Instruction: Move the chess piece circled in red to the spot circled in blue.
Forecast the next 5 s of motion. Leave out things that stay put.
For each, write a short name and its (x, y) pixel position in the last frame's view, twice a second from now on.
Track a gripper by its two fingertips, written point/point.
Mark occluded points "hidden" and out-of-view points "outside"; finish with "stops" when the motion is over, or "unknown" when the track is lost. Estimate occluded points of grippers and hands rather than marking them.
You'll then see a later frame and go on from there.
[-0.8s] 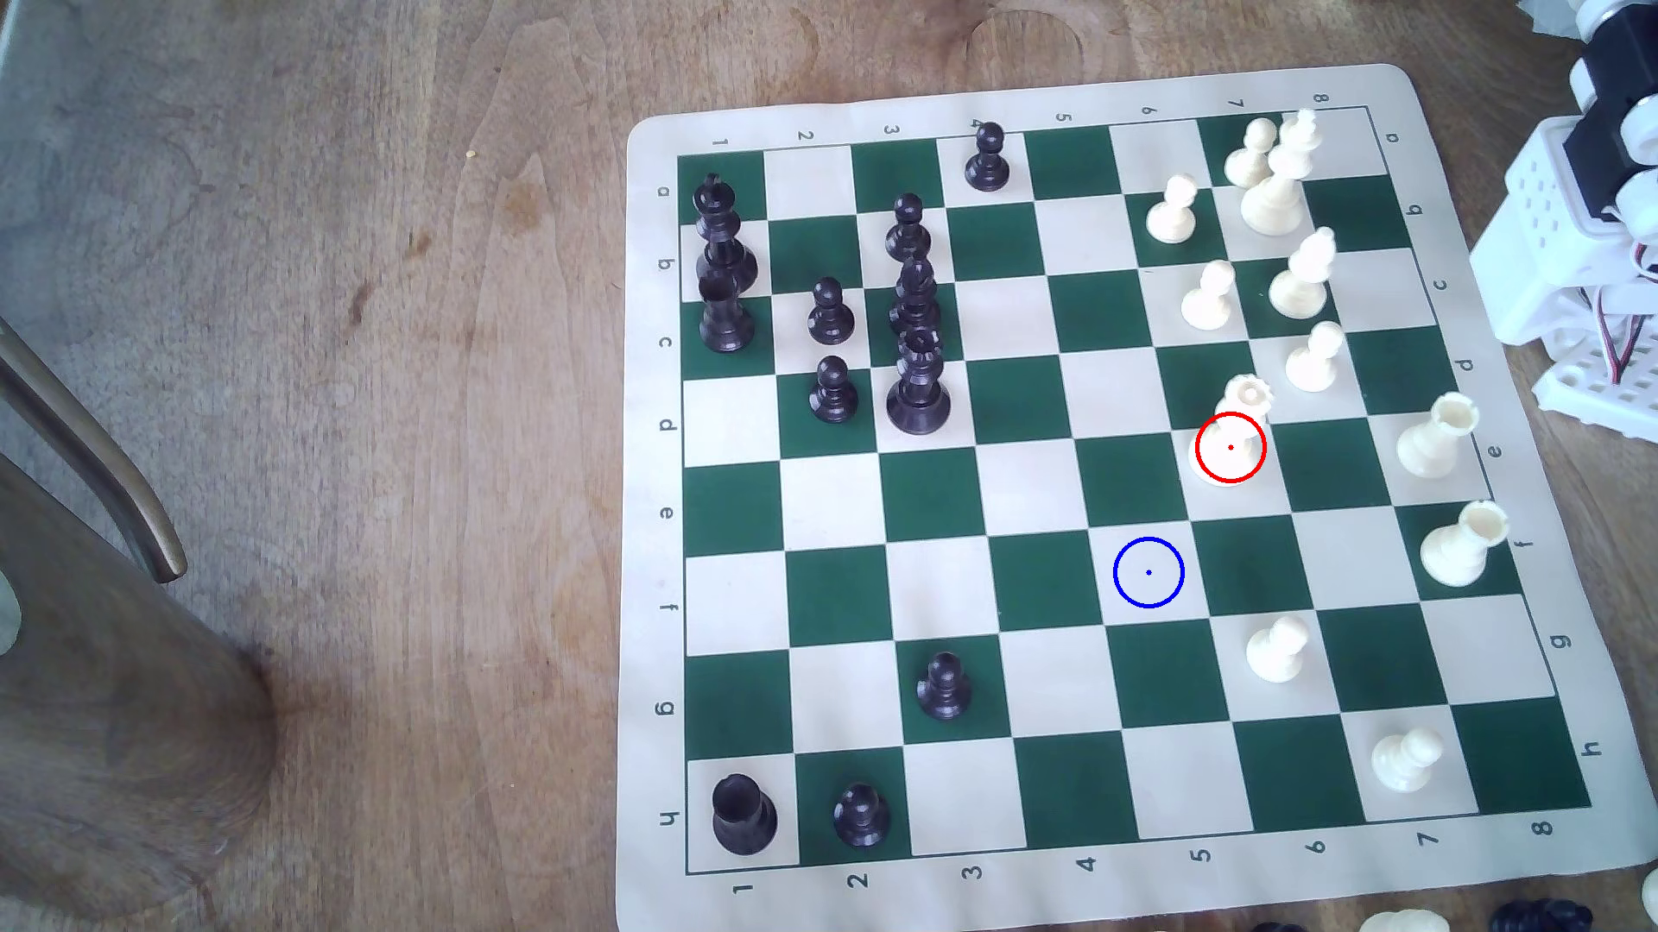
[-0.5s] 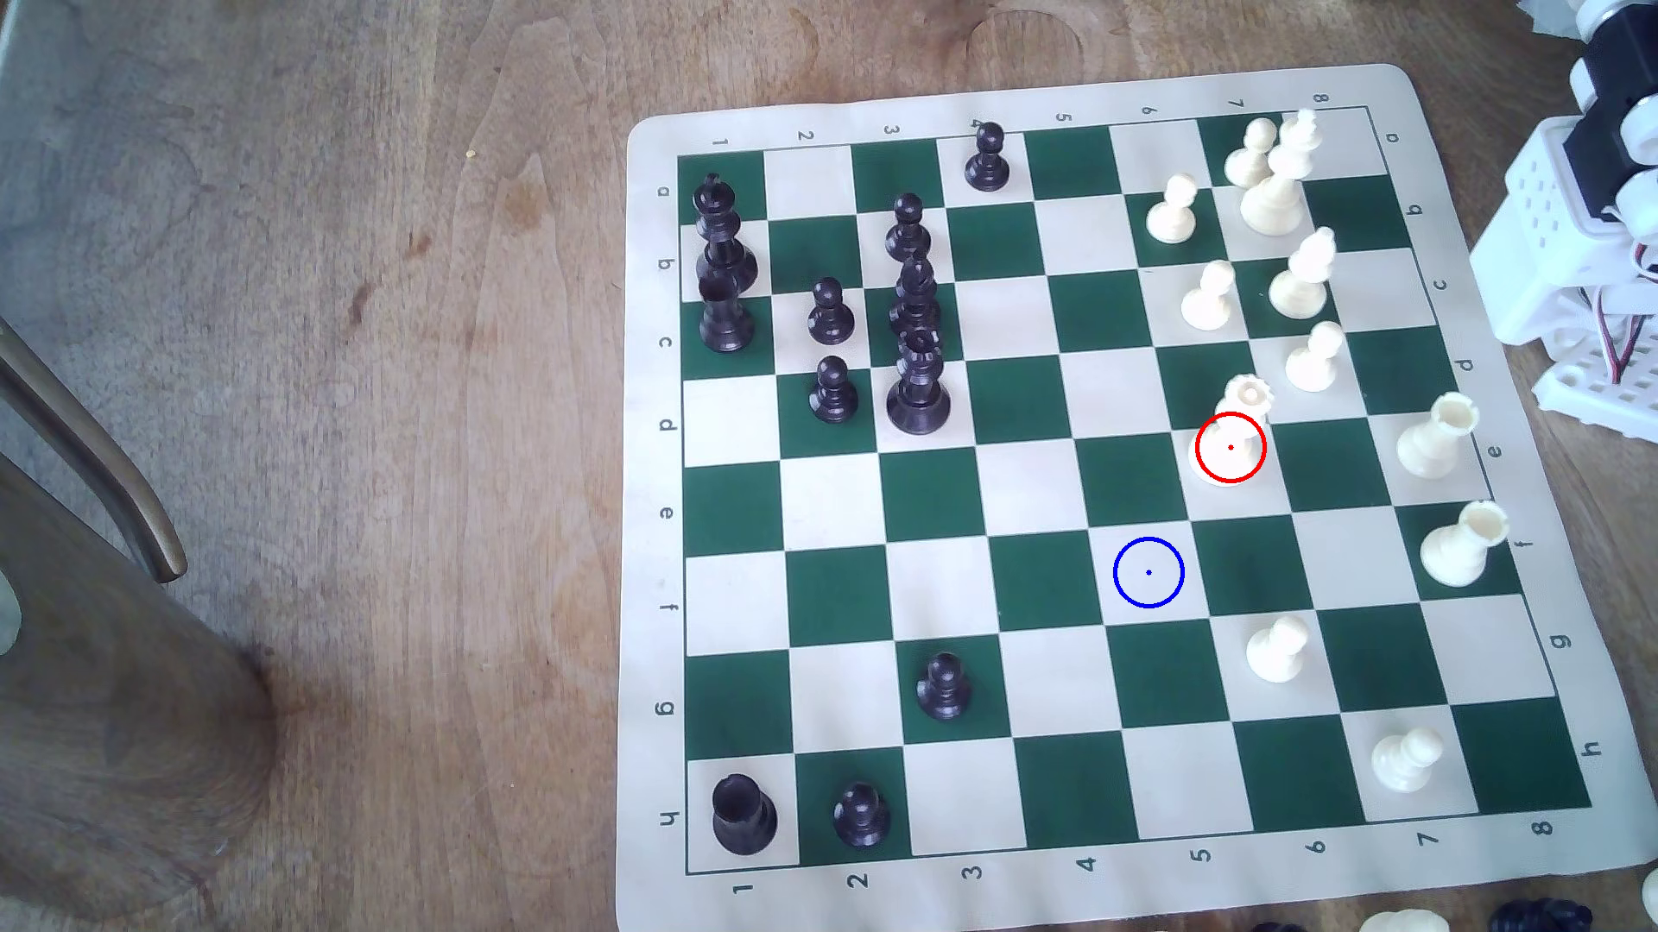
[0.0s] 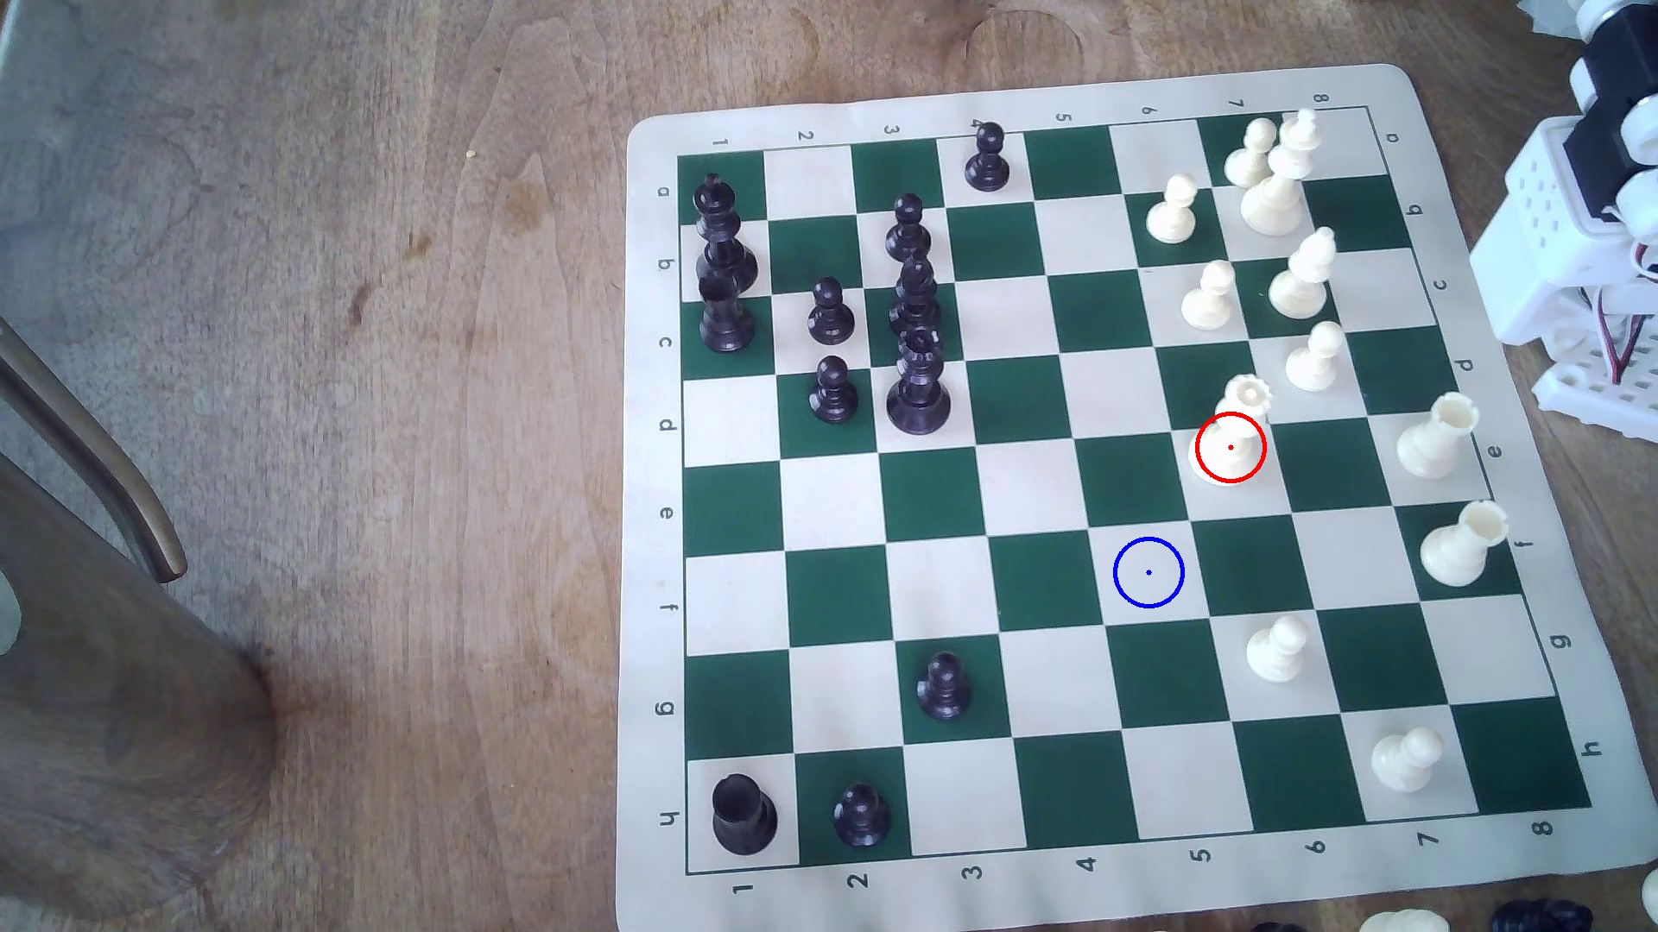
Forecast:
white chess queen: (1233, 430) (1233, 430) (1233, 430) (1233, 430) (1233, 430) (1233, 430) (1233, 430) (1226, 428) (1209, 423) (1193, 418) (1166, 449)
gripper: outside outside (1239, 153)/(1239, 152) (1346, 366)/(1324, 330) (1283, 401)/(1269, 364) (1272, 405)/(1257, 353) (1254, 419)/(1237, 359) (1263, 437)/(1246, 385) (1252, 435)/(1241, 397) (1251, 433)/(1244, 409) (1265, 431)/(1259, 415)

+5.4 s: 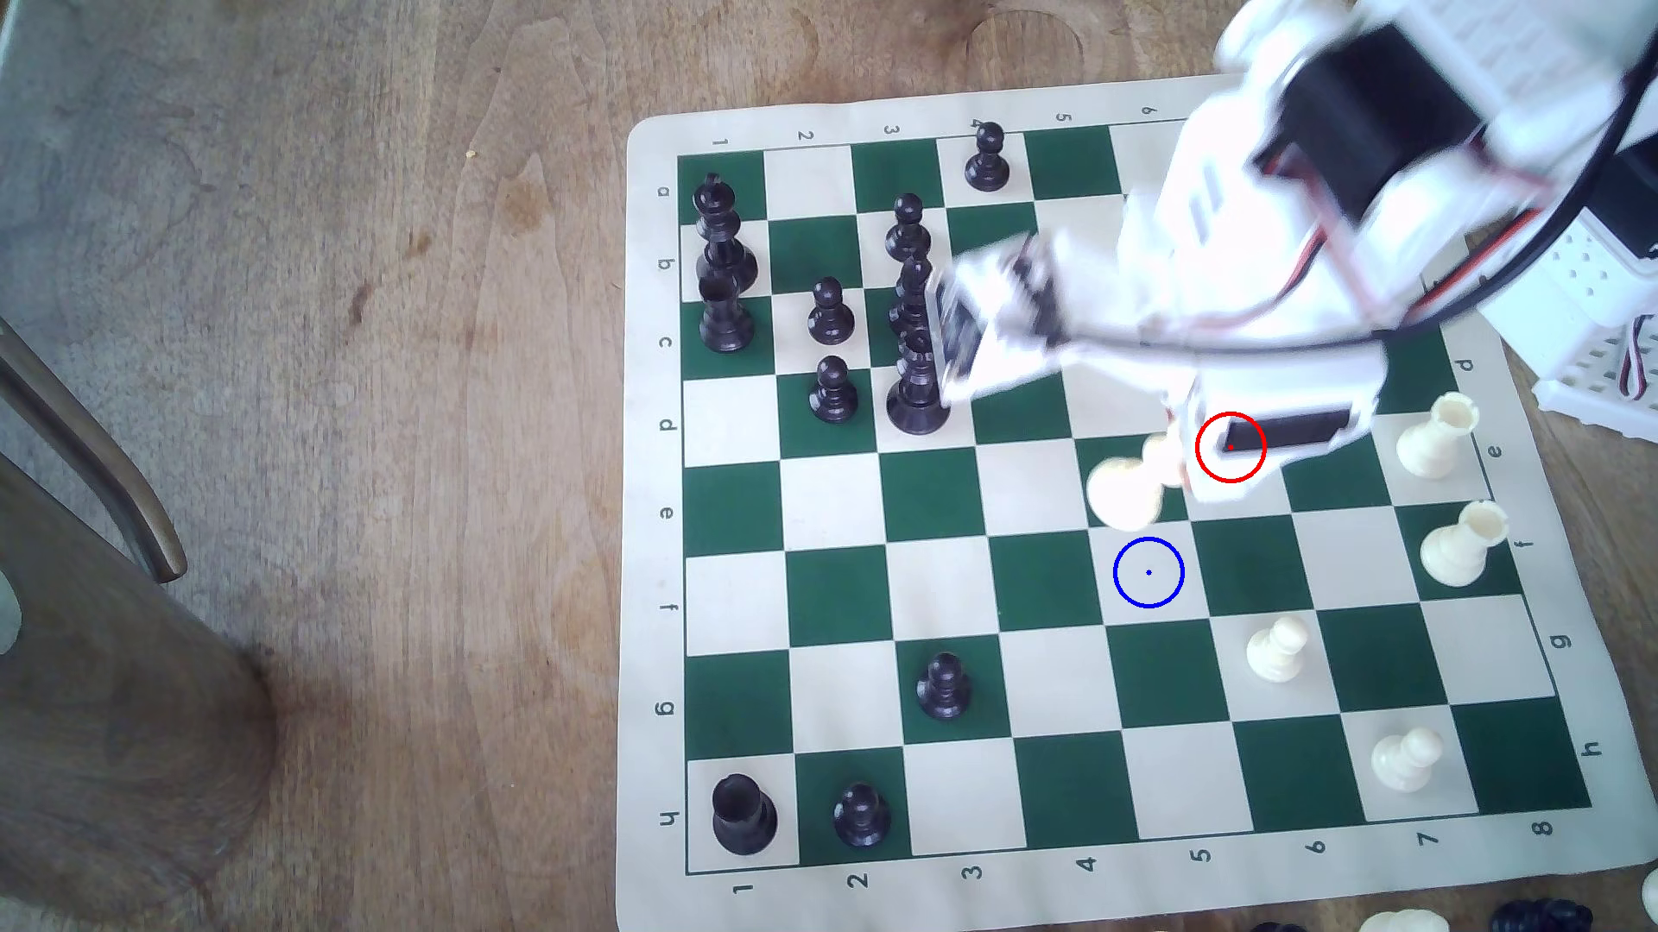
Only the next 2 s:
gripper: (1208, 494)/(1200, 476) (1237, 564)/(1227, 547) (1216, 579)/(1207, 561) (1220, 580)/(1211, 563) (1212, 588)/(1185, 535)

